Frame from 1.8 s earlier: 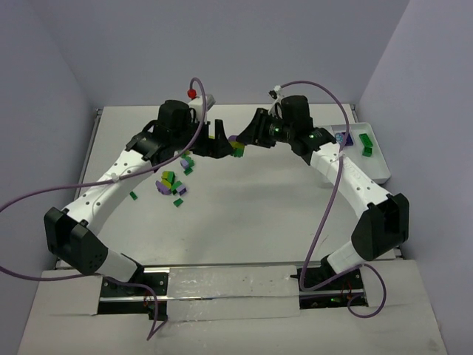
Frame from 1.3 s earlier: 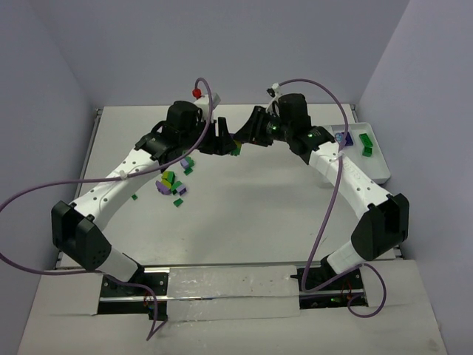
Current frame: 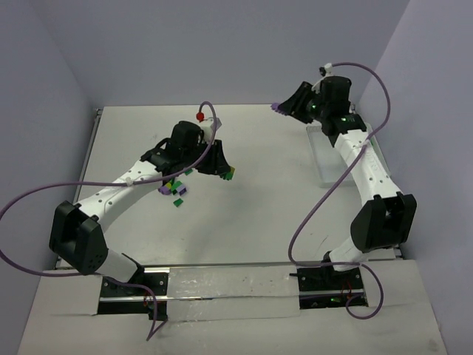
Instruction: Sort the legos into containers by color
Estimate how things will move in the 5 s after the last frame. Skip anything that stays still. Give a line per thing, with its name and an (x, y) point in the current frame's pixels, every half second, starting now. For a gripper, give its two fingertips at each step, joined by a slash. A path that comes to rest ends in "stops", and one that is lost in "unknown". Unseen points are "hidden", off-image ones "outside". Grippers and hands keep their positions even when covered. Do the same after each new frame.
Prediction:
dark purple lego brick: (279, 109) (313, 129) (346, 149) (350, 153) (350, 162) stops
rounded green lego brick: (227, 175) (222, 162) (217, 149) (218, 147) (220, 143) (220, 141) (220, 138) (215, 143) (211, 146) hidden (368, 152)
rounded lime lego brick: (231, 172) (225, 158) (220, 143) (221, 142) (223, 137) (220, 134) (217, 130) (213, 125) (209, 121) (205, 121) (220, 130)
robot's left gripper: (223, 167)/(230, 169) (221, 141)/(228, 144) (213, 140)/(219, 142) (214, 139)/(220, 141) (216, 135)/(221, 135) (216, 134)/(218, 133) (216, 131)/(216, 129) (215, 129)/(215, 127) (202, 117)/(202, 114) (200, 120)/(203, 119) (213, 128)/(218, 128)
robot's right gripper: (279, 107)/(286, 111) (338, 126)/(347, 128) (345, 148)/(353, 149) (347, 152)/(357, 152) (329, 134)/(350, 135) (240, 138)/(249, 138) (217, 133)/(220, 136) (215, 136)/(216, 137) (210, 155)/(214, 154) (312, 141)/(320, 141) (366, 151)/(375, 151)

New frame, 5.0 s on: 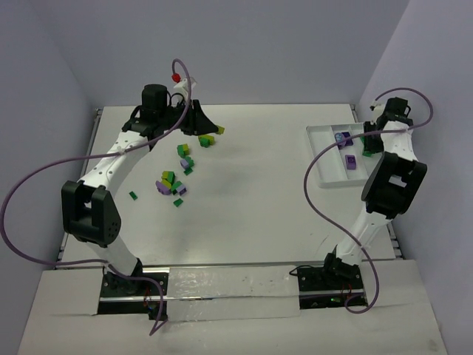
rounded green lego brick: (368, 152) (373, 164) (373, 164) hidden (373, 164) (373, 164) hidden hidden hidden hidden (373, 164)
rounded lime lego brick: (220, 130) (217, 131) (220, 140) (222, 150) (222, 150) (222, 148) (244, 143) (282, 142) (320, 141) stops
robot's left gripper: (213, 128)/(218, 128) (210, 129)/(216, 129) (216, 143)/(219, 144) (218, 150)/(219, 149) (220, 150)/(220, 147) (220, 150)/(220, 146) (199, 141)/(210, 134) (182, 136)/(200, 133) (177, 134)/(197, 133) (166, 140)/(187, 140) (176, 129)/(192, 136)
robot's right gripper: (366, 152)/(375, 151) (363, 162)/(385, 160) (327, 143)/(347, 136) (248, 155)/(258, 138) (220, 163)/(227, 141) (220, 153)/(222, 147) (282, 127)/(287, 123) (320, 133)/(325, 133) (318, 142)/(324, 142) (311, 144)/(330, 142) (302, 128)/(323, 125)

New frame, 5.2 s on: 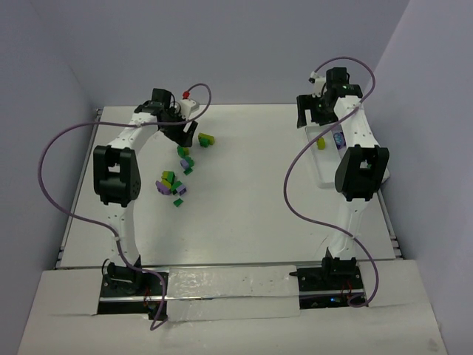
small green lego brick: (181, 151) (183, 152) (186, 146) (189, 140) (190, 125) (190, 111) (198, 114) (201, 112) hidden hidden hidden
robot's left gripper: (178, 136)/(192, 145) (183, 145)/(191, 154) (184, 147)/(191, 155) (185, 149)/(193, 155) (189, 117)/(200, 117) (184, 107)/(193, 98) (200, 118)/(206, 106) (203, 114)/(208, 102) (207, 118)/(211, 105) (206, 122)/(213, 104) (185, 125)/(194, 119)
robot's right gripper: (298, 127)/(319, 125) (296, 128)/(316, 126) (294, 130)/(315, 128) (282, 128)/(301, 124) (256, 131)/(273, 128) (217, 116)/(236, 117) (200, 116)/(221, 117) (201, 113)/(219, 113) (196, 118)/(212, 118) (201, 119)/(210, 119) (222, 141)/(226, 137)

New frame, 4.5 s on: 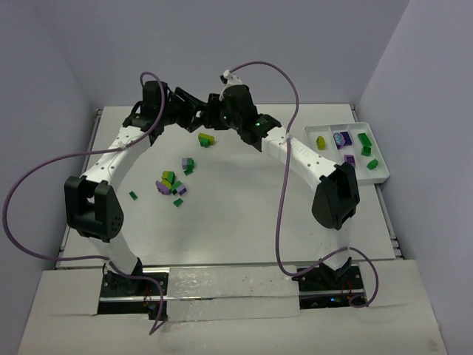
small green lego brick: hidden hidden (224, 152) (224, 156) (259, 147) hidden hidden (341, 143) (361, 139) (358, 140) (356, 138)
small lime lego brick: hidden hidden (219, 152) (219, 155) (213, 148) (210, 138) (211, 135) (211, 135) (211, 134) (212, 130) (213, 129)
robot's left gripper: (207, 120)/(212, 106) (183, 123)/(192, 115) (213, 145)/(214, 151) (220, 156)/(220, 159) (215, 150)/(215, 154) (208, 134)/(212, 137) (207, 134)/(212, 137) (208, 134)/(212, 136) (208, 133)/(213, 135) (209, 129)/(214, 132) (210, 130)/(214, 131)
robot's right gripper: (201, 118)/(210, 118) (222, 139)/(227, 136) (220, 158)/(220, 153) (220, 164)/(219, 159) (239, 158)/(239, 154) (314, 142)/(322, 140) (328, 146)/(336, 145) (337, 146)/(345, 144) (361, 137)/(370, 135) (359, 146)/(372, 143) (352, 140)/(372, 135)

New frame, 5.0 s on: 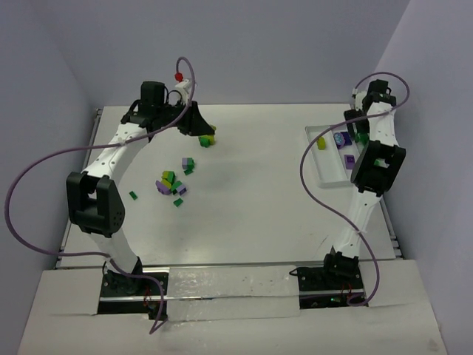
small lime lego brick: (213, 129) hidden hidden hidden hidden hidden (326, 135) (329, 132) (326, 135) stops
robot's left gripper: (210, 130)/(214, 131) (213, 149)/(213, 146) (224, 157)/(223, 153) (226, 159)/(226, 155) (224, 154)/(224, 150) (196, 129)/(200, 120) (179, 127)/(196, 127) (179, 131)/(197, 131) (179, 133)/(197, 133) (171, 136)/(189, 137) (175, 144)/(182, 156)
robot's right gripper: (352, 140)/(372, 135) (240, 141)/(250, 121) (222, 165)/(225, 142) (217, 162)/(219, 142) (219, 158)/(220, 148) (260, 146)/(264, 139) (321, 133)/(328, 131) (325, 132)/(333, 130) (322, 135)/(331, 133) (311, 135)/(328, 130) (293, 118)/(313, 111)

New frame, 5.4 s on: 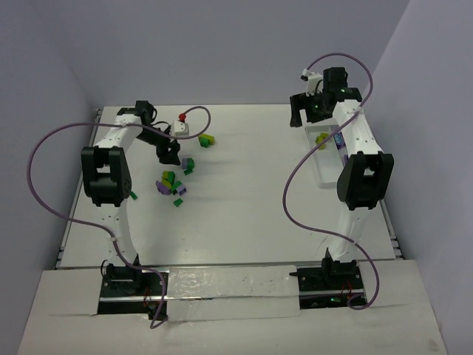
square green lego brick: (191, 163) (191, 163) (191, 163) (195, 155) (215, 159) (234, 169) (235, 171) (241, 165) (301, 141) (347, 146) (367, 155)
lavender lego brick: (185, 163) (185, 163) (185, 163) (190, 156) (211, 162) (230, 174) (231, 176) (232, 175) (228, 176) (227, 172) (227, 168)
robot's left gripper: (180, 151)/(181, 164) (186, 155)/(187, 168) (187, 160)/(188, 169) (188, 160)/(188, 166) (221, 161)/(222, 167) (232, 169)/(232, 174) (234, 170)/(233, 174) (234, 170)/(233, 174) (228, 173)/(228, 178) (226, 166)/(229, 170) (226, 162)/(229, 166)
robot's right gripper: (291, 125)/(311, 120) (290, 130)/(309, 125) (289, 132)/(308, 127) (284, 132)/(301, 127) (250, 146)/(261, 140) (236, 165)/(239, 154) (234, 178)/(235, 165) (237, 173)/(238, 168) (307, 139)/(314, 137) (364, 155)/(373, 155) (368, 163)/(377, 162)

